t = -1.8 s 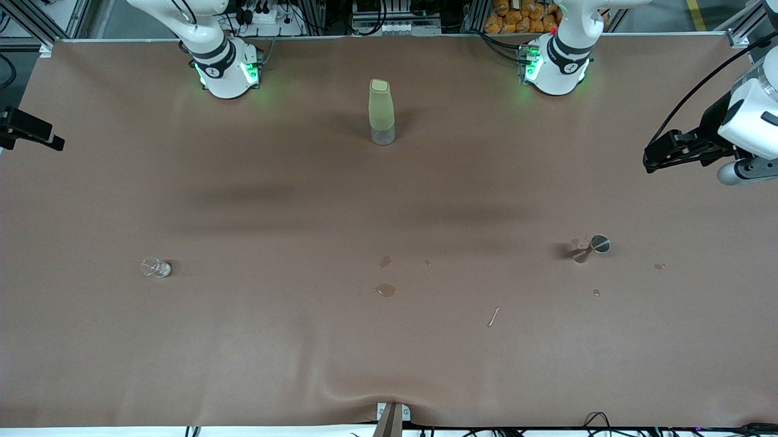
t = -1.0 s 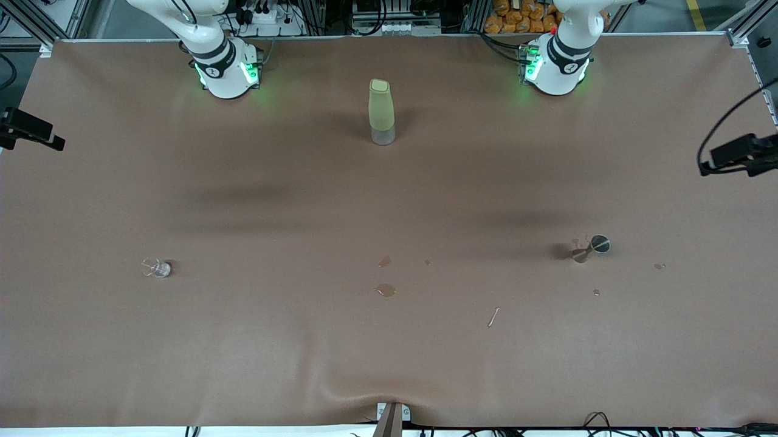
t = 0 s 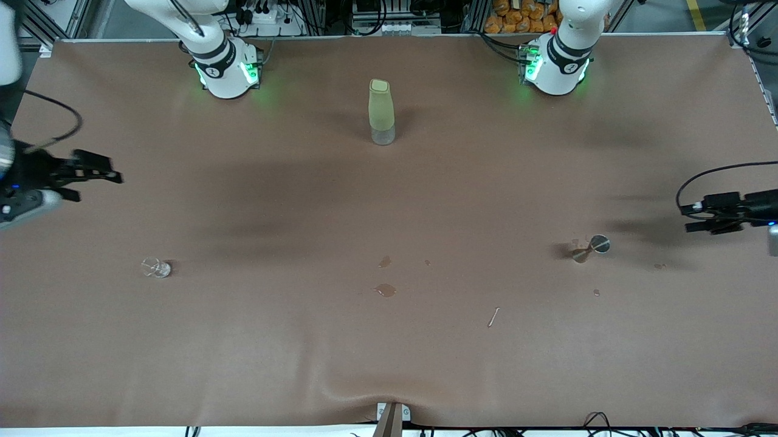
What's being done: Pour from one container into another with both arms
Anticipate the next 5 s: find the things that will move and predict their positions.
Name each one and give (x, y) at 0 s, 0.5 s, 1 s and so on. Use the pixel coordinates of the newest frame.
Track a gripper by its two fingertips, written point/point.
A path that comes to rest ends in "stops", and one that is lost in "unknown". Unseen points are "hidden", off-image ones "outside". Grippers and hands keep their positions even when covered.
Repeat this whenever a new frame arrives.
metal jigger: (591, 249) (591, 249) (591, 249) (591, 249) (591, 249) (591, 249) (591, 249) (592, 250) (586, 253) (536, 265) (482, 275)
robot's left gripper: (683, 212)/(688, 227) (658, 215)/(663, 245) (626, 227)/(634, 260) (609, 232)/(617, 261) (595, 233)/(602, 262) (587, 238)/(593, 264) (583, 243)/(589, 264) (583, 249)/(585, 257) (581, 252)/(583, 259) (527, 263)/(528, 271) (466, 275)/(467, 283)
robot's right gripper: (82, 196)/(120, 179) (50, 213)/(74, 186) (52, 232)/(70, 202) (81, 248)/(95, 218) (114, 259)/(128, 230) (128, 266)/(144, 237) (136, 271)/(153, 243) (142, 276)/(160, 249) (141, 284)/(160, 256) (137, 287)/(157, 259) (154, 284)/(172, 256)

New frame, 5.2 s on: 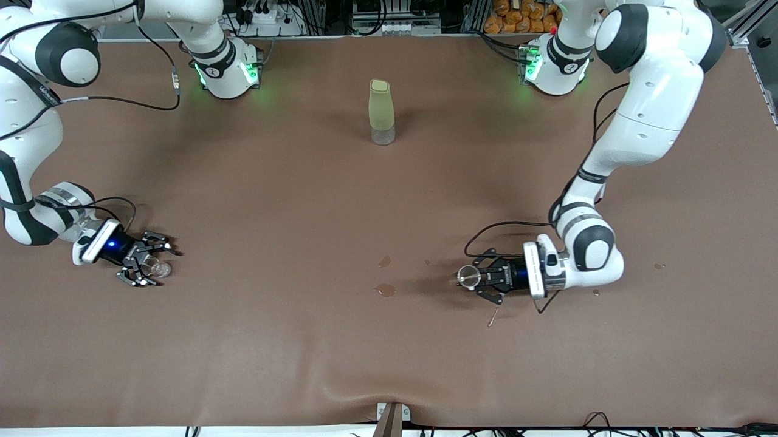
small clear glass: (158, 268) (161, 265) (161, 264) (198, 277) (238, 292) (270, 293) (270, 288) (275, 274) (292, 263) stops
metal jigger: (464, 278) (438, 289) (423, 294) (400, 291) (376, 288) (356, 279) (353, 276) (346, 271) (349, 275) (351, 278) (353, 280)
robot's left gripper: (456, 276)/(457, 284) (427, 288)/(429, 296) (415, 293)/(417, 301) (394, 292)/(396, 300) (370, 288)/(373, 296) (350, 277)/(353, 285) (350, 278)/(352, 286) (342, 274)/(344, 282) (344, 277)/(346, 285) (347, 282)/(350, 290) (348, 284)/(351, 291)
robot's right gripper: (158, 284)/(175, 256) (165, 282)/(177, 263) (175, 276)/(178, 271) (203, 291)/(205, 287) (256, 299)/(256, 294) (296, 295)/(296, 290) (298, 290)/(298, 285) (305, 270)/(305, 265) (325, 256)/(324, 250) stops

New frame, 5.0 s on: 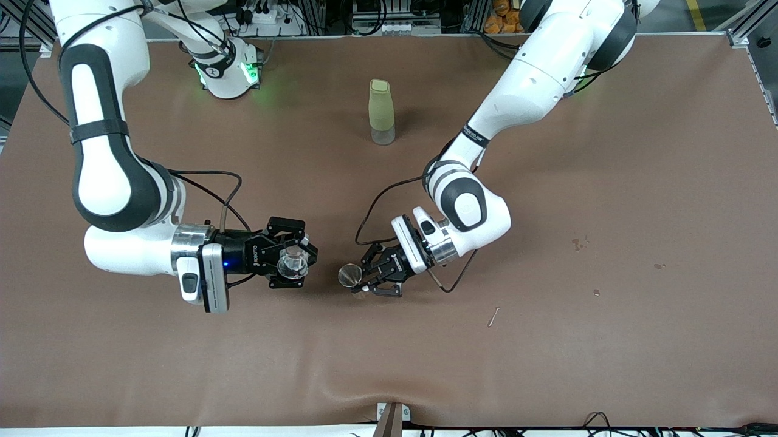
small clear glass: (294, 261) (296, 262) (284, 262) (272, 261) (274, 257) (279, 254) (282, 255) (292, 258) (310, 260) (328, 255) (343, 251)
metal jigger: (353, 280) (360, 288) (361, 291) (362, 293) (362, 295) (363, 295) (364, 295) (365, 295) (362, 293) (359, 290) (356, 287)
robot's left gripper: (348, 284)/(351, 291) (357, 293)/(360, 301) (362, 300)/(366, 307) (356, 298)/(360, 306) (356, 298)/(360, 306) (357, 299)/(361, 306) (358, 300)/(363, 308) (359, 299)/(363, 307) (356, 297)/(360, 304) (356, 297)/(360, 304) (349, 290)/(353, 298)
robot's right gripper: (327, 257)/(328, 252) (329, 260)/(330, 255) (296, 267)/(297, 262) (297, 259)/(297, 254) (309, 252)/(309, 247) (310, 248)/(310, 243) (311, 248)/(311, 242) (321, 256)/(321, 251) (340, 255)/(341, 251) (358, 245)/(359, 241) (372, 244)/(373, 240)

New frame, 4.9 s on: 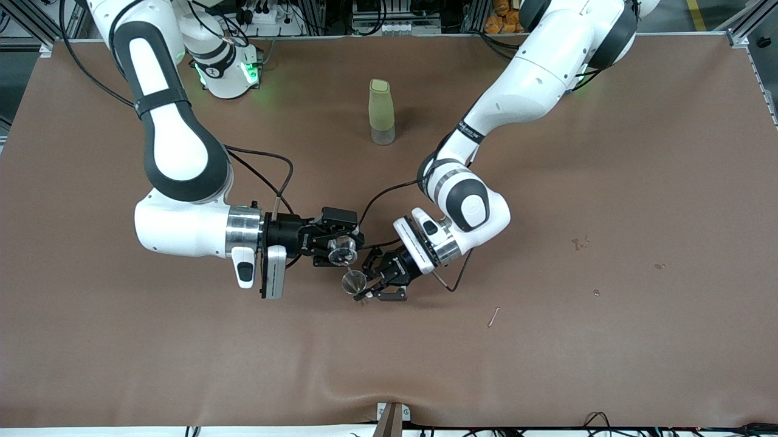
small clear glass: (343, 250) (343, 256) (344, 261) (345, 265) (346, 267) (347, 267) (347, 266) (347, 266) (345, 267) (342, 271) (340, 275)
robot's right gripper: (372, 243)/(373, 239) (370, 245)/(371, 241) (371, 251)/(373, 248) (374, 256)/(376, 253) (374, 255)/(376, 253) (376, 251)/(378, 249) (377, 249)/(379, 248) (378, 251)/(379, 250) (377, 254)/(378, 253) (375, 259)/(376, 259) (373, 263)/(373, 263)

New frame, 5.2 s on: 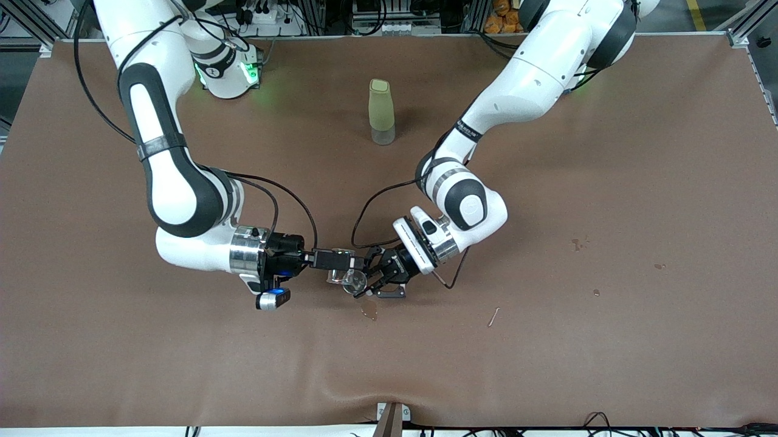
small clear glass: (339, 277) (338, 276) (301, 287) (251, 292) (209, 291) (180, 284) (164, 279) stops
metal jigger: (356, 286) (364, 291) (389, 299) (447, 307) (509, 305) (566, 281) (589, 262) (596, 252) (594, 248) (589, 245) (586, 242)
robot's left gripper: (350, 289)/(354, 297) (356, 293)/(360, 300) (379, 302)/(383, 310) (434, 311)/(439, 318) (501, 308)/(505, 315) (559, 280)/(562, 287) (584, 257)/(586, 265) (593, 247)/(594, 254) (584, 244)/(585, 251) (580, 243)/(581, 250) (578, 234)/(581, 256)
robot's right gripper: (373, 263)/(373, 264) (372, 264)/(372, 264) (332, 278)/(334, 276) (275, 292)/(277, 289) (230, 293)/(231, 289) (197, 292)/(198, 287) (180, 289)/(181, 285) (172, 294)/(181, 274) (165, 298)/(179, 267) (147, 302)/(161, 268) (137, 307)/(149, 268)

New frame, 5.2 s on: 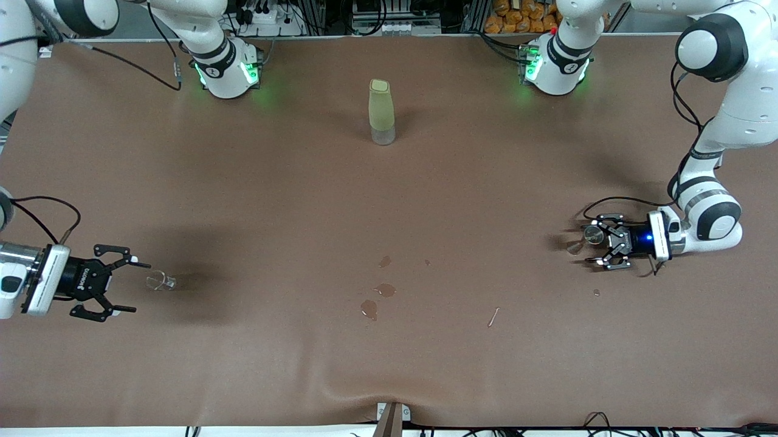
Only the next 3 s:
robot's left gripper: (583, 229)/(587, 259) (637, 226)/(641, 258) (669, 229)/(676, 260) (649, 225)/(668, 254) (609, 216)/(647, 238) (617, 208)/(665, 212) (657, 188)/(708, 188)
robot's right gripper: (136, 308)/(150, 268) (133, 286)/(154, 243) (125, 239)/(156, 203) (84, 189)/(127, 174) (68, 152)/(115, 150) (28, 148)/(77, 148) (14, 151)/(66, 150)

